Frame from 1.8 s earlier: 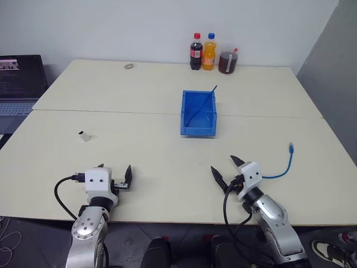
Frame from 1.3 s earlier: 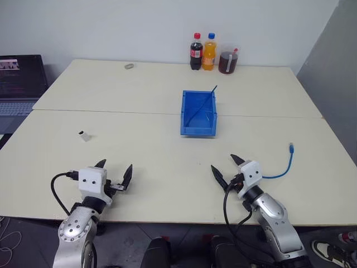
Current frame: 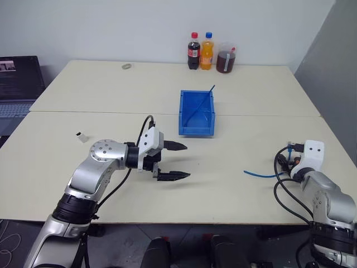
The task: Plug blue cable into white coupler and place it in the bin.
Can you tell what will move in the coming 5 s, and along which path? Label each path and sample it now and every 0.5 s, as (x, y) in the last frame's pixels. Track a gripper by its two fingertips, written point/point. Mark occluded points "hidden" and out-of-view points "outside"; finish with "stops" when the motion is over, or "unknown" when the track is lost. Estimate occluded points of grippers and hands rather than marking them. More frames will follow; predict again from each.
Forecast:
blue network cable: (281, 174) (269, 172) (254, 169) (202, 168) (192, 166) (193, 166) (194, 166) (201, 155) (216, 137) (226, 127) (226, 127)
white coupler: (83, 137) (79, 138) (75, 140) (80, 137) (81, 136) (81, 136) (81, 136) (81, 136) (78, 137) stops
left gripper: (187, 148)/(191, 174) (175, 155)/(179, 180) (159, 164)/(164, 187) (134, 172)/(142, 194) (138, 166)/(146, 187) (149, 162)/(156, 180) (155, 168)/(158, 175) (164, 163)/(166, 167) (174, 151)/(176, 154) (180, 144)/(182, 148) (180, 145)/(182, 149)
right gripper: (279, 155)/(298, 153) (258, 154)/(266, 153) (228, 155)/(229, 153) (173, 165)/(174, 160) (176, 179)/(175, 160) (183, 180)/(185, 157) (184, 172)/(190, 150) (190, 183)/(197, 161) (184, 162)/(194, 151) (180, 149)/(188, 142) (179, 146)/(184, 142)

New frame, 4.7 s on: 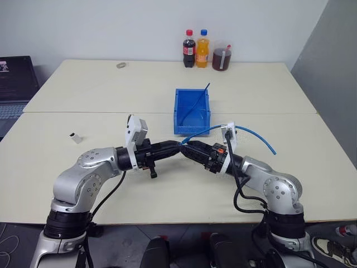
blue network cable: (228, 126) (225, 127) (226, 126) (226, 126) (226, 127) (225, 123) (226, 123) (226, 123) (226, 123) (243, 130) (251, 138)
white coupler: (76, 138) (76, 138) (76, 138) (76, 138) (80, 136) (80, 136) hidden hidden hidden (142, 143) (170, 169)
left gripper: (181, 143)/(182, 147) (180, 146)/(182, 150) (164, 149)/(172, 158) (148, 151)/(162, 166) (75, 153)/(104, 151) (66, 147)/(93, 139) (67, 141)/(91, 133) (69, 138)/(89, 131) (74, 136)/(82, 132) (146, 142)/(151, 146) (177, 167)/(178, 176)
right gripper: (180, 148)/(185, 142) (178, 145)/(182, 142) (180, 145)/(184, 142) (181, 145)/(185, 141) (182, 146)/(186, 142) (181, 142)/(185, 138) (181, 142)/(185, 138) (181, 141)/(185, 138) (182, 141)/(186, 138) (195, 149)/(199, 145) (202, 157)/(206, 152)

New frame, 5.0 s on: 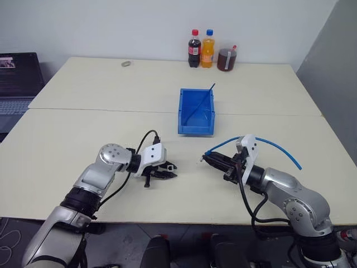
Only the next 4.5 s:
blue network cable: (251, 138) (228, 139) (205, 139) (201, 140) (198, 140) (193, 140) (190, 142) (210, 117) (231, 91) (237, 70)
white coupler: (170, 169) (170, 170) (170, 170) (170, 170) (170, 171) (169, 172) (168, 175) (178, 150) (188, 125) (191, 104)
left gripper: (177, 167)/(178, 176) (177, 168)/(178, 176) (177, 168)/(179, 177) (177, 168)/(178, 177) (176, 169)/(178, 177) (176, 171)/(178, 180) (175, 173)/(177, 182) (171, 151)/(178, 163) (167, 128)/(179, 144) (165, 112)/(181, 129)
right gripper: (202, 157)/(206, 152) (187, 162)/(189, 157) (171, 167)/(172, 162) (168, 169)/(169, 163) (167, 169)/(168, 164) (166, 171)/(167, 165) (166, 174)/(167, 168) (178, 147)/(180, 142) (189, 120)/(193, 115) (194, 98)/(197, 94)

